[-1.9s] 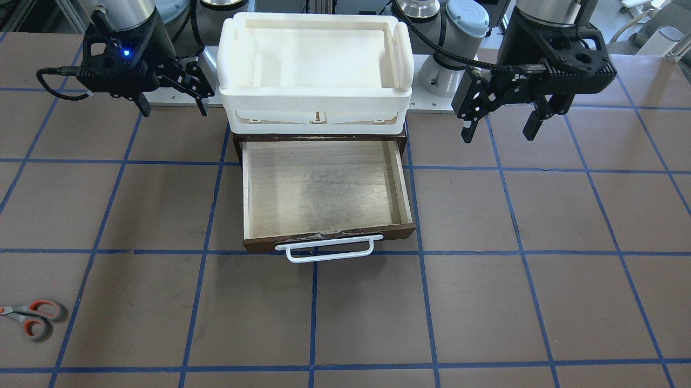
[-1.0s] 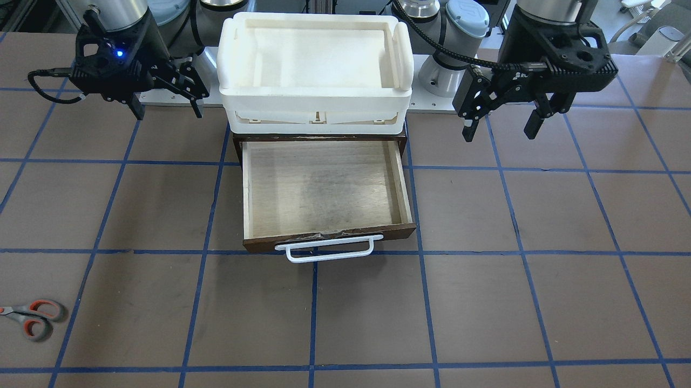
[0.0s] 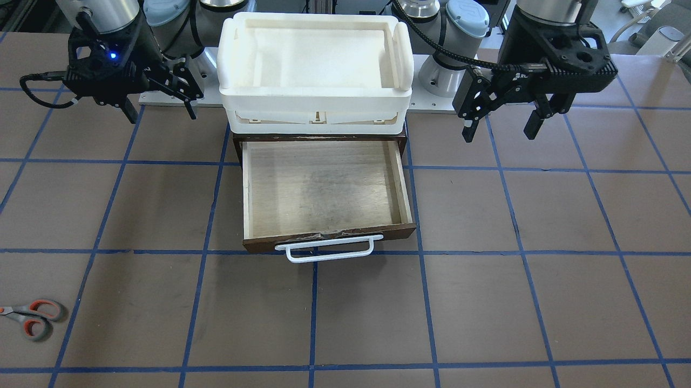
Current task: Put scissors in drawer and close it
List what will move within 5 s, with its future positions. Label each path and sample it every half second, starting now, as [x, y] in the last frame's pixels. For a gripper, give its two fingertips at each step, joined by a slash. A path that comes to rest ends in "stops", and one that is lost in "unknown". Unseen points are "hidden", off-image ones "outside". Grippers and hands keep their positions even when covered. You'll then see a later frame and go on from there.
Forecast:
robot's right gripper: [194, 124]/[143, 131] [185, 127]/[133, 135] [121, 149]/[70, 173] [81, 182]/[39, 218] [48, 217]/[14, 256] [39, 244]/[11, 284] [50, 260]/[28, 299] [48, 278]/[30, 317] [51, 283]/[35, 322] [61, 278]/[47, 317] [65, 280]/[53, 314]

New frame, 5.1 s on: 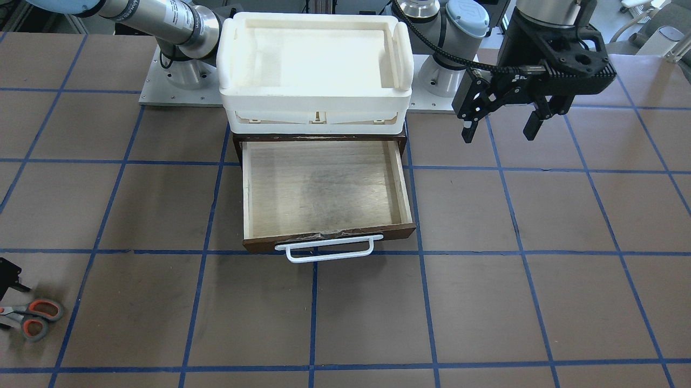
scissors with orange-grey handles: [15, 315] [18, 311] [15, 309] [48, 278] [90, 240] [182, 210] [245, 198] [296, 192] [310, 197] [317, 204] [322, 209]
robot's right gripper: [65, 282]/[55, 312] [64, 289]/[59, 304] [52, 288]/[47, 301] [50, 273]/[46, 287] [99, 236]/[95, 252] [182, 204]/[181, 220] [273, 172]/[275, 186] [302, 173]/[304, 186] [316, 178]/[318, 191] [325, 173]/[328, 201] [306, 144]/[290, 186]

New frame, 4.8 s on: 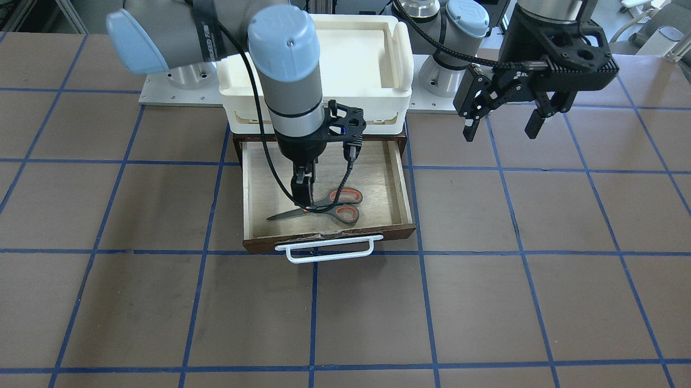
robot's left gripper: [530, 130]/[470, 137] [522, 137]/[462, 143] [485, 176]/[433, 179] [444, 218]/[393, 220] [383, 258]/[332, 261] [368, 275]/[321, 279] [369, 271]/[327, 276] [370, 266]/[331, 270] [367, 254]/[330, 259] [364, 244]/[326, 249] [361, 236]/[323, 242]
robot's right gripper: [317, 155]/[312, 196] [277, 146]/[240, 180] [197, 167]/[144, 188] [150, 152]/[95, 164] [151, 149]/[96, 153] [167, 145]/[111, 147] [171, 144]/[115, 145] [169, 145]/[114, 146] [169, 143]/[113, 144] [167, 138]/[111, 138] [166, 136]/[111, 137]

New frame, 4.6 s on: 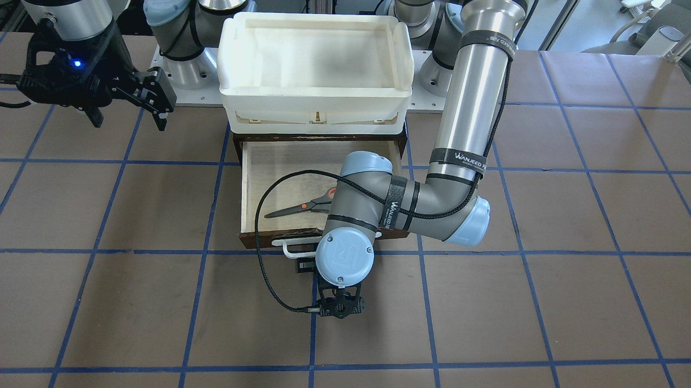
scissors with orange-grey handles: [320, 207] [317, 201] [315, 196] [315, 188] [316, 178] hidden hidden hidden hidden hidden hidden
wooden drawer with white handle: [324, 193] [323, 188] [321, 183] [321, 176] [322, 167] [321, 158] [320, 149] [320, 140] stops
robot's left gripper: [363, 243]/[326, 248] [361, 235]/[322, 241] [360, 232]/[321, 239] [359, 228]/[320, 234] [362, 217]/[322, 222] [360, 198]/[320, 202] [361, 170]/[321, 174] [361, 154]/[322, 157] [371, 174]/[329, 177] [400, 177]/[351, 184] [425, 137]/[371, 144]
robot's right gripper: [166, 138]/[111, 138] [167, 136]/[111, 137] [167, 132]/[111, 134] [170, 130]/[114, 134] stops

